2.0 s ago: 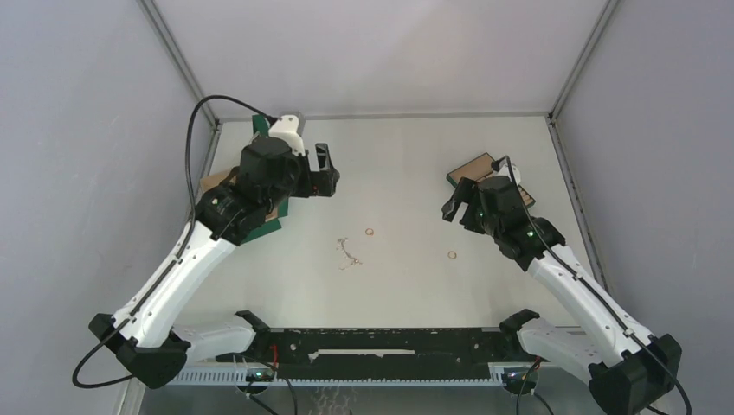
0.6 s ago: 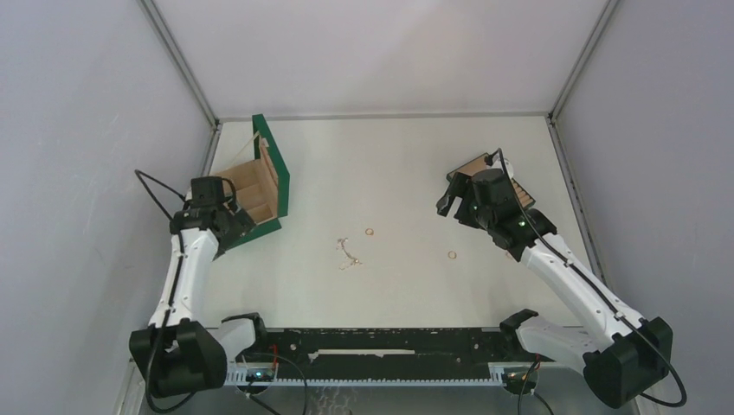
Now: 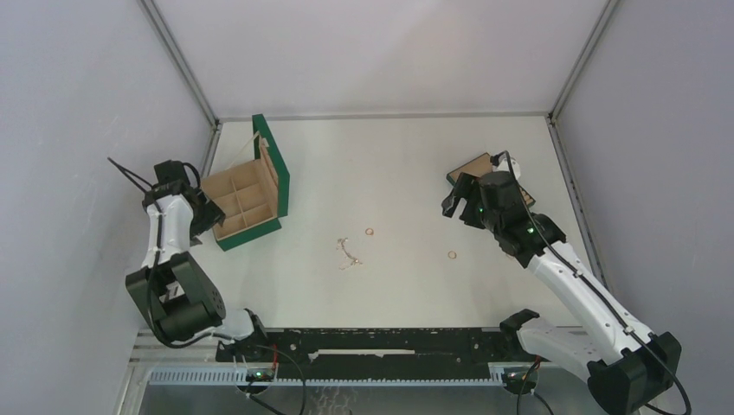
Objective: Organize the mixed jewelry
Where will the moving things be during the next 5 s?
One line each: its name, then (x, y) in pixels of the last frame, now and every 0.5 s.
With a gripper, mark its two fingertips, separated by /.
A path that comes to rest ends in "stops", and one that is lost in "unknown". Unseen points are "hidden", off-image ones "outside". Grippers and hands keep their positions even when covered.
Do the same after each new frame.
green jewelry box: (250, 191) (250, 191) (250, 191) (251, 190) (288, 167) (343, 146) (370, 145) (370, 146) (370, 146) (370, 146) (384, 160)
robot's left gripper: (201, 241)/(219, 226) (206, 235)/(217, 229) (215, 238)/(220, 235) (218, 236)/(218, 236) (265, 219)/(265, 219) (338, 192)/(338, 192) (375, 202)/(382, 190) (339, 186)/(353, 173) (264, 208)/(286, 194) (269, 211)/(290, 200) (278, 215)/(298, 204)
robot's right gripper: (446, 203)/(475, 211) (454, 200)/(483, 209) (458, 202)/(487, 211) (458, 203)/(486, 212) (458, 202)/(486, 212) (463, 207)/(491, 216) (468, 212)/(497, 223) (423, 204)/(449, 214) (376, 171)/(398, 181) (382, 190)/(391, 194) (418, 201)/(418, 201)

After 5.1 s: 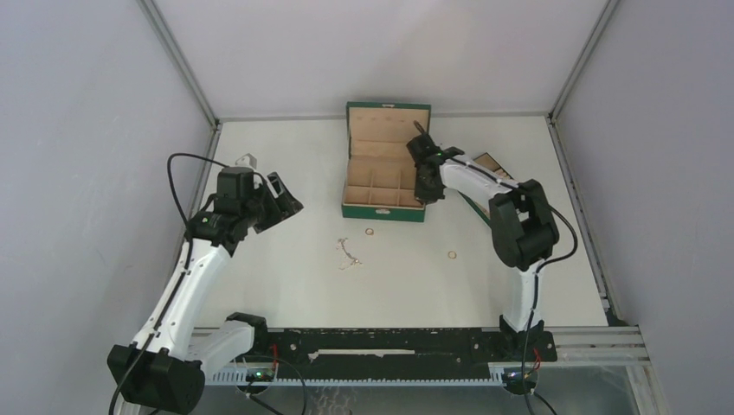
green jewelry box: (387, 163) (402, 164) (392, 174) (391, 174) (392, 169) (396, 158) stops
thin gold chain: (349, 253) (349, 253) (349, 253) (349, 253) (349, 253) (349, 253) (349, 253) (349, 253) (349, 253) (349, 255) (348, 237)
robot's left gripper: (280, 216)/(300, 205) (289, 213)/(308, 202) (293, 216)/(312, 204) (296, 215)/(315, 204) (298, 215)/(316, 204) (314, 233)/(334, 225) (326, 250)/(341, 247) (336, 240)/(347, 239) (338, 242)/(344, 242) (343, 240)/(343, 240) (344, 227)/(344, 227)
robot's right gripper: (426, 201)/(426, 201) (442, 203)/(442, 203) (430, 196)/(441, 195) (431, 202)/(443, 201) (435, 199)/(435, 199) (433, 193)/(437, 194) (425, 171)/(449, 173) (436, 180)/(460, 182) (436, 181)/(461, 183) (437, 181)/(461, 183) (441, 177)/(465, 180)

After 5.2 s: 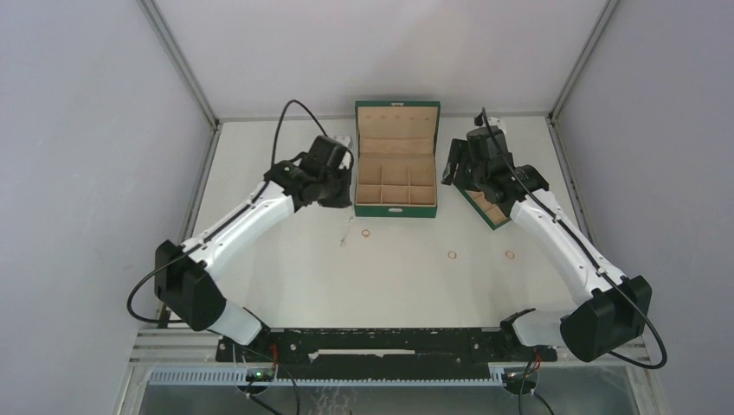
thin gold chain: (347, 227) (356, 187) (362, 160) (366, 166) (367, 194) (367, 199) hidden hidden hidden hidden hidden
robot's left gripper: (349, 202)/(349, 202) (356, 142)/(356, 142) (360, 128)/(360, 128) (366, 142)/(366, 142) (368, 183)/(368, 183) (366, 185)/(372, 185) (341, 183)/(355, 183) (332, 197)/(346, 197) stops
robot's right gripper: (446, 174)/(470, 178) (455, 174)/(480, 179) (462, 179)/(487, 184) (463, 180)/(488, 186) (462, 182)/(487, 187) (461, 186)/(485, 191) (512, 199)/(527, 212) (505, 213)/(514, 224) (509, 212)/(517, 222) (512, 211)/(519, 220) (521, 217)/(521, 217)

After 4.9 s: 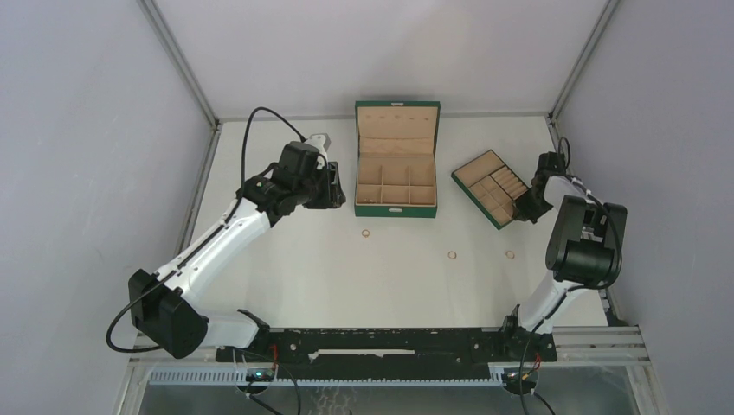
tan compartment tray: (493, 188) (467, 179) (437, 173) (403, 169) (399, 174) (394, 178) (393, 183) stops
robot's left gripper: (330, 198)/(344, 198) (323, 196)/(337, 195) (302, 187)/(317, 184) (294, 194)/(313, 190) (296, 197)/(315, 194) (300, 199)/(318, 195) (302, 200)/(320, 196) (303, 200)/(321, 197) (314, 204)/(333, 203) (330, 210)/(350, 212) (329, 208)/(348, 209)
robot's right gripper: (518, 217)/(518, 217) (540, 184)/(540, 184) (470, 183)/(470, 183) (443, 173)/(443, 173) (434, 179)/(434, 179) (432, 182)/(432, 182) (431, 187)/(431, 187) (422, 187)/(436, 186) (448, 184)/(463, 185) (456, 229)/(466, 231) (446, 245)/(451, 246)

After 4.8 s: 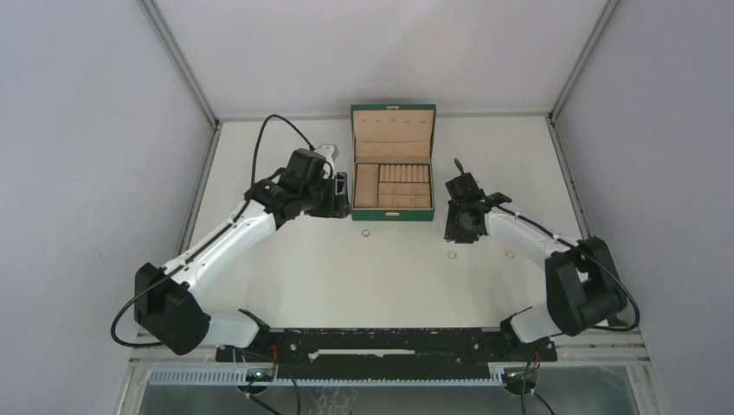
gold ring: (452, 255) (452, 255) (452, 255) (453, 256) (452, 256) (448, 253) (435, 251) (420, 250) (404, 248) (396, 236) (396, 223)
robot's left gripper: (330, 208)/(350, 210) (328, 208)/(348, 209) (328, 208)/(348, 209) (328, 209)/(348, 210) (328, 209)/(348, 210) (328, 209)/(348, 210) (345, 199)/(363, 199) (340, 207)/(359, 206) (338, 211)/(357, 211) (356, 220)/(371, 220) (359, 217)/(373, 218)
robot's right gripper: (448, 239)/(455, 240) (445, 248)/(450, 249) (447, 251)/(451, 252) (449, 249)/(453, 250) (450, 256)/(453, 256) (450, 256)/(450, 256) (414, 222)/(414, 222) (407, 234)/(407, 234) (401, 245)/(401, 245) (388, 228)/(388, 228) (394, 220)/(394, 220)

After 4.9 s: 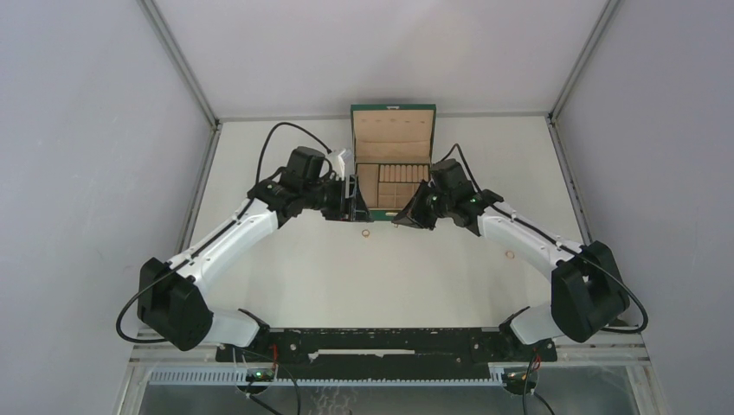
gold ring: (396, 224) (397, 221) (391, 215) (385, 214) (384, 215) (384, 215) (385, 216) (386, 205) (388, 192) stops
robot's left gripper: (359, 217)/(373, 218) (359, 214)/(374, 215) (366, 216)/(380, 217) (375, 218)/(385, 218) (378, 220)/(387, 220) (383, 219)/(386, 219) (385, 219)/(385, 219) (385, 214)/(385, 214) (388, 193)/(388, 193) stops
robot's right gripper: (395, 220)/(395, 220) (397, 217)/(397, 217) (394, 211)/(394, 211) (389, 211)/(389, 211) (387, 210)/(387, 210) (385, 211)/(385, 211) (386, 212)/(386, 213) (403, 199)/(411, 208) (402, 194)/(405, 199) (392, 191)/(393, 194) (391, 188)/(391, 189)

